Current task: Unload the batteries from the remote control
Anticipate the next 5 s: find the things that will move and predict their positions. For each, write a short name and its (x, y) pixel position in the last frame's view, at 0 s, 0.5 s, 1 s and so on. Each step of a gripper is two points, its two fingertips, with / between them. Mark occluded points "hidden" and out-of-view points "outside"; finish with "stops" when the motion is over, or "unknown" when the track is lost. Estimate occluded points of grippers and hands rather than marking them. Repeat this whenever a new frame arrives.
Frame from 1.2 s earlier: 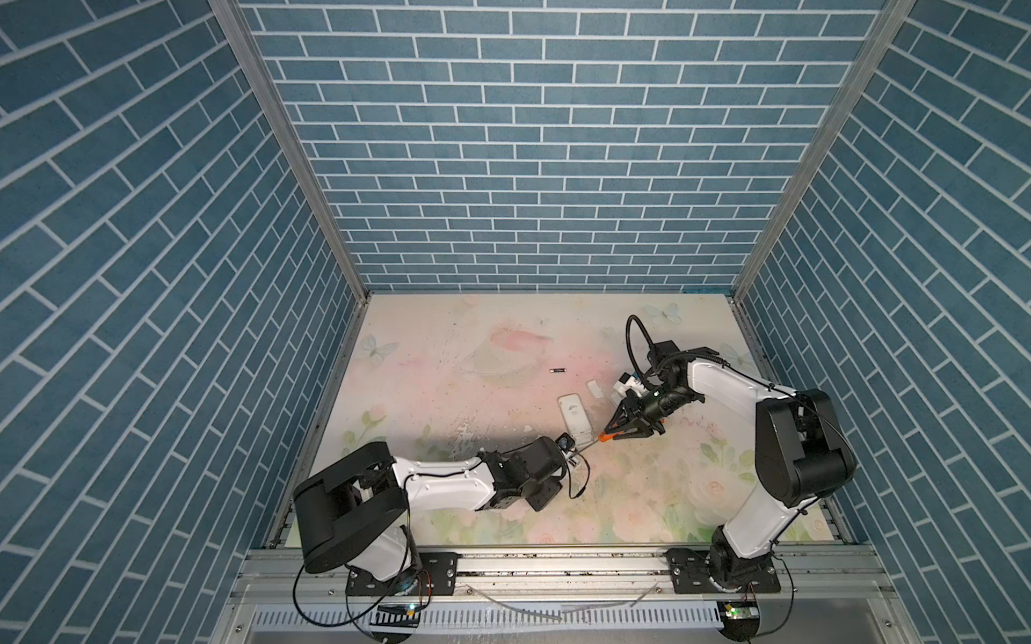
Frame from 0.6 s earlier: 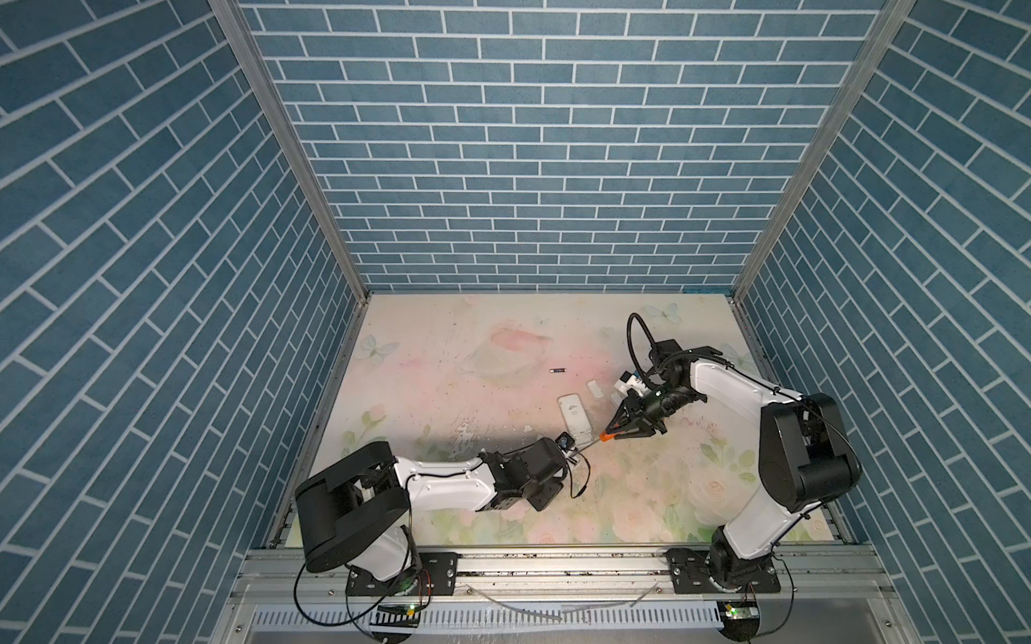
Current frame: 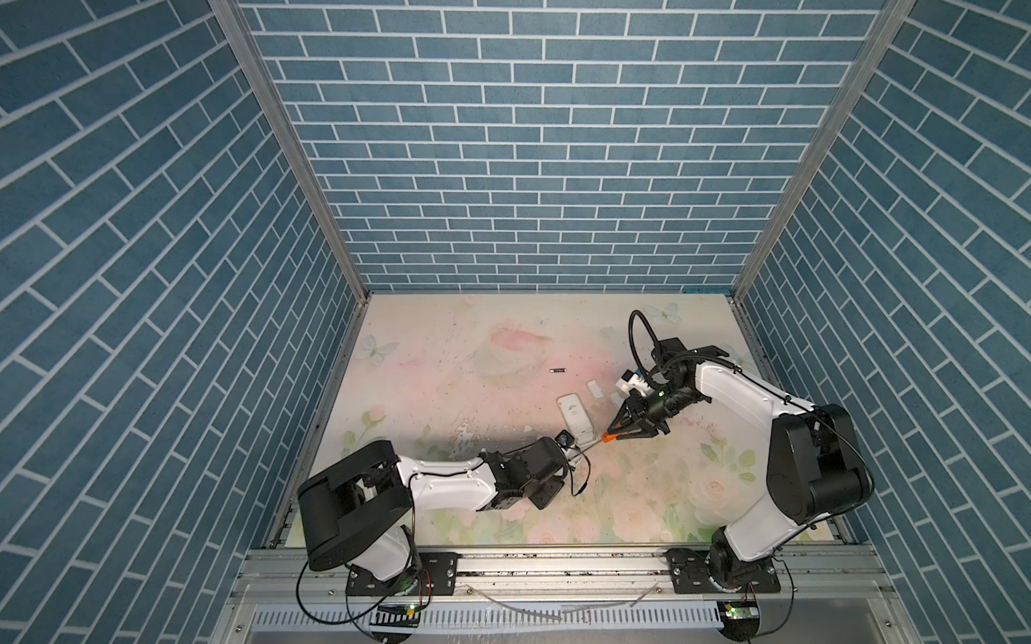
orange-handled screwdriver: (607, 438) (609, 434) (617, 425) (640, 398) (661, 372) (664, 371) (664, 375) (664, 384) (668, 389) (677, 396) (678, 398)
robot's left gripper: (541, 468)/(557, 485) (539, 466)/(556, 482) (526, 467)/(546, 481) (511, 466)/(538, 479) (504, 460)/(540, 474) (501, 449)/(540, 461) (495, 443)/(535, 455) (491, 434)/(532, 446) (487, 421)/(529, 432) (474, 408)/(517, 417) (468, 399)/(511, 407)
robot's right gripper: (609, 433)/(615, 437) (609, 428)/(615, 432) (617, 422)/(624, 425) (646, 386)/(652, 390) (661, 367)/(666, 373) (665, 366)/(669, 372) (667, 370)/(675, 380) (669, 380)/(676, 391) (672, 387)/(684, 401) (689, 397)/(707, 412) (685, 400)/(711, 421)

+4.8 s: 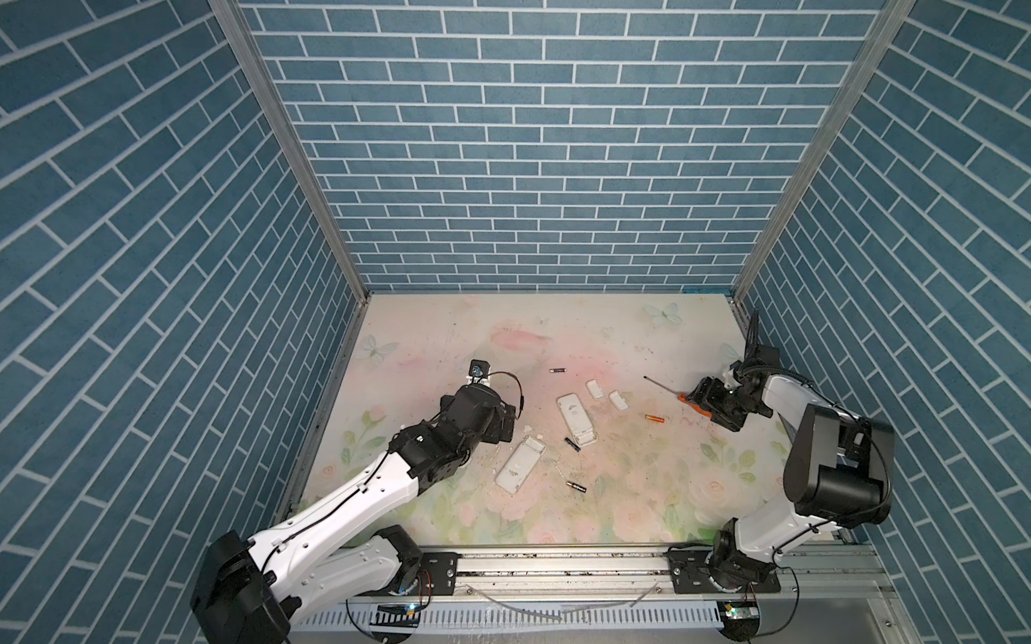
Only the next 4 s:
robot's left gripper: (467, 401)/(510, 408) (453, 394)/(496, 398) (368, 397)/(413, 384) (380, 398)/(421, 390) (396, 382)/(436, 379) (408, 374)/(446, 376) stops
robot's right gripper: (687, 400)/(710, 418) (692, 395)/(720, 415) (717, 377)/(754, 395) (691, 375)/(731, 383) stops

